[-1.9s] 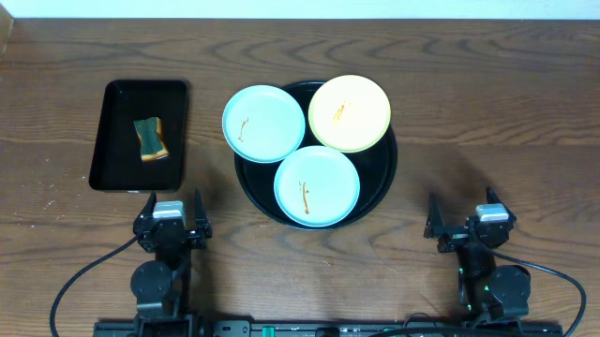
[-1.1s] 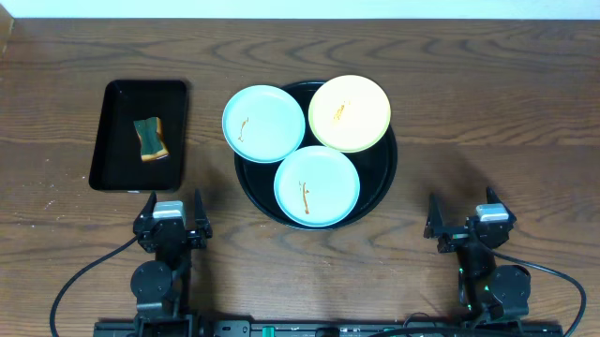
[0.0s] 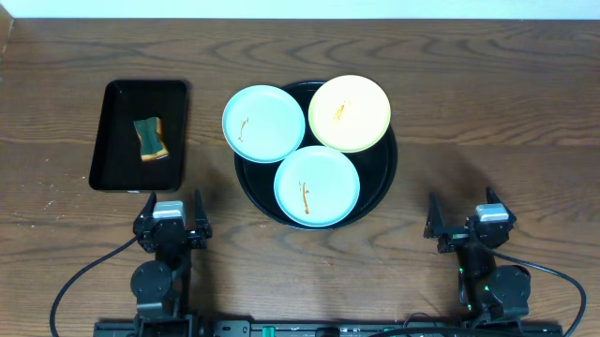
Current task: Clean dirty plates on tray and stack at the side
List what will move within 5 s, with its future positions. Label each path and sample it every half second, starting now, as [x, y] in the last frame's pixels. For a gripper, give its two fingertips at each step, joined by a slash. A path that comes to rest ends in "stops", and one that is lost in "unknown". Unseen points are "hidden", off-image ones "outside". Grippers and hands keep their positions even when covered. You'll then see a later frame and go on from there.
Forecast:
robot's left gripper: [157, 194]/[196, 191] [157, 194]/[196, 191] [157, 194]/[196, 191] [157, 195]/[196, 191] [157, 198]/[194, 191] [140, 171]/[182, 164] [134, 149]/[177, 141] [144, 141]/[185, 132] [132, 119]/[166, 114] [140, 136]/[165, 132] [141, 141]/[163, 136]
robot's right gripper: [432, 193]/[485, 189] [432, 193]/[485, 189] [432, 193]/[485, 189] [433, 193]/[485, 189] [433, 190]/[487, 184] [430, 186]/[485, 175] [416, 149]/[468, 130] [395, 126]/[439, 114] [390, 128]/[432, 118] [392, 131]/[433, 122] [392, 135]/[433, 126]

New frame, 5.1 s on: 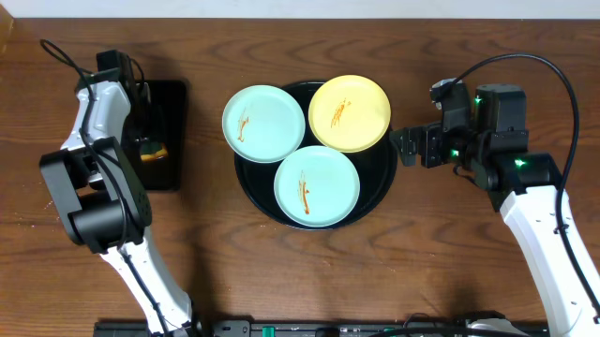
green and yellow sponge: [151, 139] [151, 139] [151, 139] [152, 140] [143, 131] [129, 115] [131, 113] [135, 111] [135, 111] [149, 115] [163, 119]
robot's left gripper: [140, 142]/[161, 138] [140, 137]/[158, 133] [143, 139]/[160, 135] [152, 139]/[154, 138] [144, 133]/[146, 133] [122, 107]/[124, 106] [128, 108]/[130, 107] [130, 106]/[132, 106] [130, 106]/[132, 106] [130, 106]/[132, 106] [136, 109]/[138, 109]
robot's right gripper: [392, 135]/[433, 126] [392, 135]/[433, 126] [392, 135]/[433, 126] [392, 135]/[433, 126] [392, 135]/[431, 127] [391, 136]/[429, 129] [380, 146]/[409, 144] [363, 157]/[390, 156] stops

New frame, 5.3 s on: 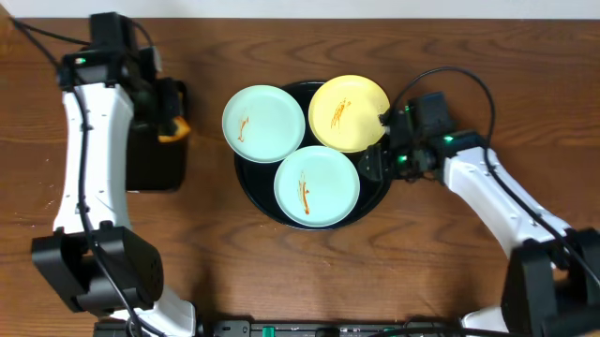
green and yellow sponge: [172, 121] [215, 127] [244, 139] [273, 157] [300, 180] [309, 187] [315, 180] [311, 186] [318, 190] [315, 193] [328, 196]
robot's left gripper: [171, 116]/[173, 115] [212, 122]/[214, 121] [243, 138]/[245, 138] [277, 149]/[279, 149] [289, 179]/[291, 179] [304, 192]/[306, 192] [323, 179]/[325, 179] [298, 177]/[300, 177] [329, 191]/[331, 191] [295, 176]/[296, 176] [331, 199]/[333, 199]
robot's right gripper: [359, 167]/[378, 167] [347, 185]/[360, 186] [354, 186]/[354, 186] [358, 189]/[358, 189] stops

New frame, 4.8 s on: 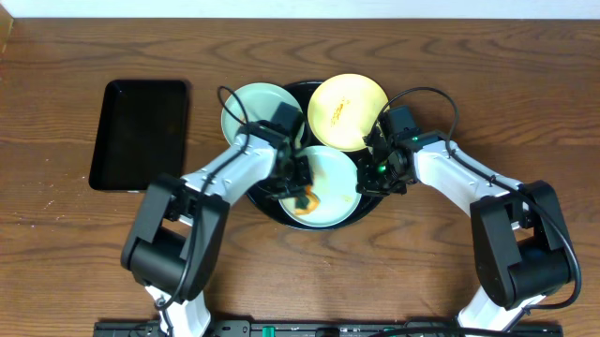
green and yellow sponge: [305, 197] [333, 193] [318, 184] [304, 175] [272, 166] [249, 144] [246, 146] [240, 144] [234, 143] stops
light green plate: [319, 186] [319, 186] [319, 186] [319, 186] [316, 186] [318, 186] [321, 183] [329, 175] [337, 166] [341, 157] [342, 149]
robot's left gripper: [304, 195]/[305, 194] [322, 179]/[323, 178] [302, 195]/[303, 195] [310, 175]/[311, 174] [262, 161]/[263, 161] [242, 143]/[244, 143] [242, 144]/[243, 143] [227, 141]/[228, 140] stops
robot's right gripper: [358, 190]/[358, 190] [358, 190]/[358, 190] [358, 190]/[358, 190] [359, 191]/[359, 191] [357, 191]/[357, 191] [351, 184]/[360, 185] [357, 187]/[357, 187] [376, 156]/[376, 156] [385, 153]/[385, 153] [382, 146]/[382, 146] [378, 139]/[378, 139]

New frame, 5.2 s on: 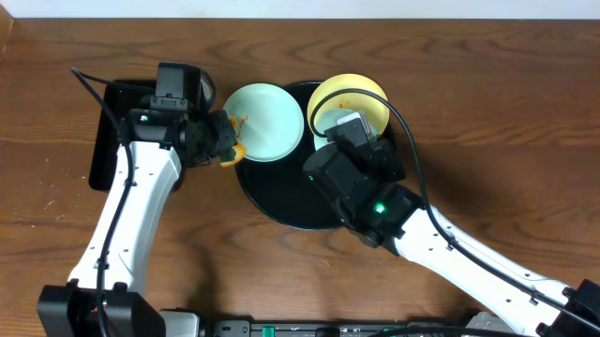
light green plate: [343, 145] [339, 154] [387, 141] [450, 130] [471, 140] stops
yellow plate: [349, 112] [349, 112] [349, 112] [349, 112] [349, 112] [349, 112] [346, 113] [341, 120] [341, 136] [341, 160] [337, 169]
robot's right gripper: [379, 139]/[379, 139] [371, 143]/[371, 143] [417, 130]/[417, 130] [504, 143]/[504, 143] [509, 149]/[524, 161] [462, 109]/[487, 120] [377, 108]/[392, 108] [380, 123]/[384, 123] [381, 134]/[381, 134] [385, 156]/[385, 156] [369, 154]/[384, 152]

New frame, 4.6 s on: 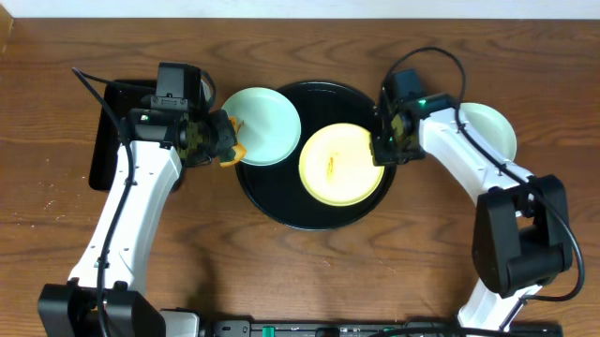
green and yellow sponge: [231, 142] [232, 142] [267, 151] [303, 162] [316, 162] [320, 171] [339, 166] [322, 172] [320, 168] [315, 172] [308, 178]
yellow plate: [341, 165] [337, 170] [332, 170] [331, 169] [330, 169] [330, 171] stops
robot's left gripper: [223, 141]/[225, 140] [227, 140]/[229, 139] [262, 148]/[263, 147] [302, 157]/[303, 157] [311, 161]/[313, 161] [316, 158]/[318, 158] [342, 167]/[344, 167] [309, 168]/[311, 168] [330, 182]/[331, 181] [292, 163]/[293, 163] [320, 185]/[322, 184]
robot's right gripper: [382, 158]/[382, 158] [367, 156]/[381, 154] [367, 159]/[367, 159] [367, 161]/[367, 161] stops

